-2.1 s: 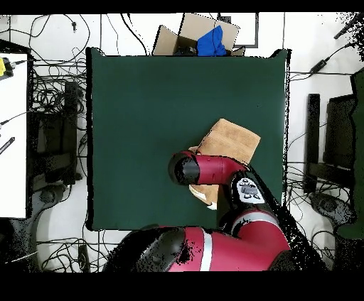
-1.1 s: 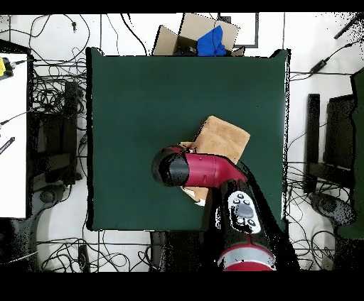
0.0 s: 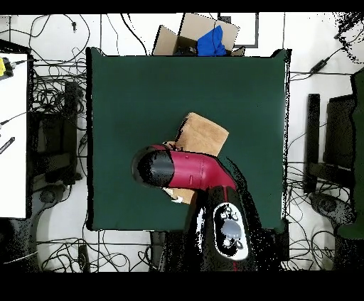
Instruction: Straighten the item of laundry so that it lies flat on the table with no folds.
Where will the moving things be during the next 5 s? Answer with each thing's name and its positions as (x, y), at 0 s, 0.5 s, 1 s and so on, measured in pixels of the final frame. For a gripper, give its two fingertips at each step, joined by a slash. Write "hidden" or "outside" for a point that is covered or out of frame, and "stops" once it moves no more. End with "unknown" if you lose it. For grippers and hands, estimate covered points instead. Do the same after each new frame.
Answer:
tan towel: (191, 156) (178, 167) (193, 165) (202, 157) (207, 156) (209, 157) (209, 157) (209, 157) (208, 157) stops
gripper: (167, 152)/(167, 152) (174, 170)/(174, 170) (192, 163)/(192, 163) (195, 150)/(195, 150) (190, 152)/(190, 152) (187, 154)/(187, 154) (184, 152)/(184, 152) (182, 151)/(182, 151) (180, 153)/(180, 153) (180, 153)/(180, 153) (176, 153)/(176, 153)

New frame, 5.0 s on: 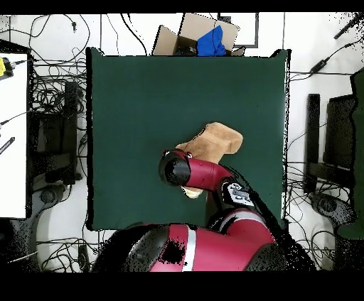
tan towel: (206, 156) (198, 152) (192, 150) (193, 150) (194, 151) (195, 151) (192, 150) (188, 149) (185, 148) (183, 148) (179, 148)
gripper: (178, 153)/(178, 153) (165, 151)/(165, 151) (164, 152)/(164, 152) (166, 153)/(166, 153) (168, 152)/(168, 152) (168, 152)/(168, 152) (166, 152)/(166, 152) (162, 151)/(162, 151) (157, 150)/(157, 150) (156, 150)/(156, 150) (151, 148)/(151, 148)

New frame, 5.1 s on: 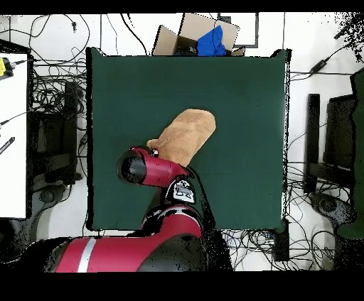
tan towel: (177, 148) (173, 148) (172, 148) (170, 149) (167, 150) (166, 150) (169, 150) (172, 149) stops
gripper: (149, 148)/(149, 148) (143, 148)/(143, 148) (143, 148)/(144, 148) (141, 147)/(141, 147) (134, 146)/(134, 146) (134, 145)/(134, 145) (142, 143)/(142, 143) (145, 142)/(145, 142) (145, 142)/(145, 142) (145, 142)/(145, 142) (138, 141)/(148, 141)

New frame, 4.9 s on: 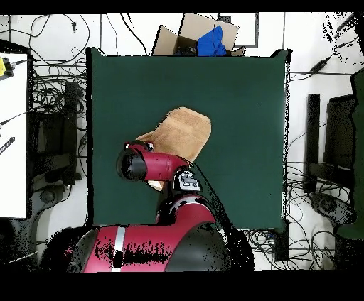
tan towel: (173, 147) (173, 147) (178, 143) (191, 142) stops
gripper: (138, 141)/(147, 141) (139, 141)/(149, 140) (145, 136)/(155, 136) (164, 130)/(174, 130) (171, 132)/(181, 133) (173, 125)/(184, 126) (172, 121)/(183, 121) (172, 123)/(183, 123) (173, 127)/(184, 127) (176, 128)/(186, 129) (180, 127)/(190, 128)

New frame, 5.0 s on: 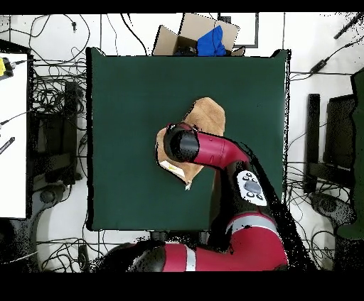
gripper: (180, 127)/(190, 128) (180, 127)/(190, 128) (180, 125)/(191, 126) (182, 120)/(192, 121) (186, 112)/(197, 113) (187, 107)/(198, 109) (187, 108)/(198, 109) (186, 111)/(197, 112) (186, 111)/(197, 112) (186, 111)/(196, 112) (190, 111)/(193, 111)

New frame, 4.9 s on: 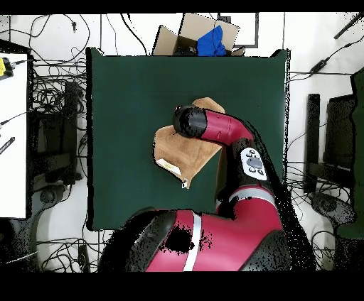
gripper: (188, 111)/(195, 112) (193, 111)/(193, 111) (195, 111)/(195, 111) (195, 113)/(195, 113) (194, 120)/(194, 120) (194, 127)/(194, 127) (194, 133)/(194, 133) (210, 132)/(210, 132) (213, 138)/(213, 138) (208, 140)/(208, 140) (208, 138)/(208, 138)

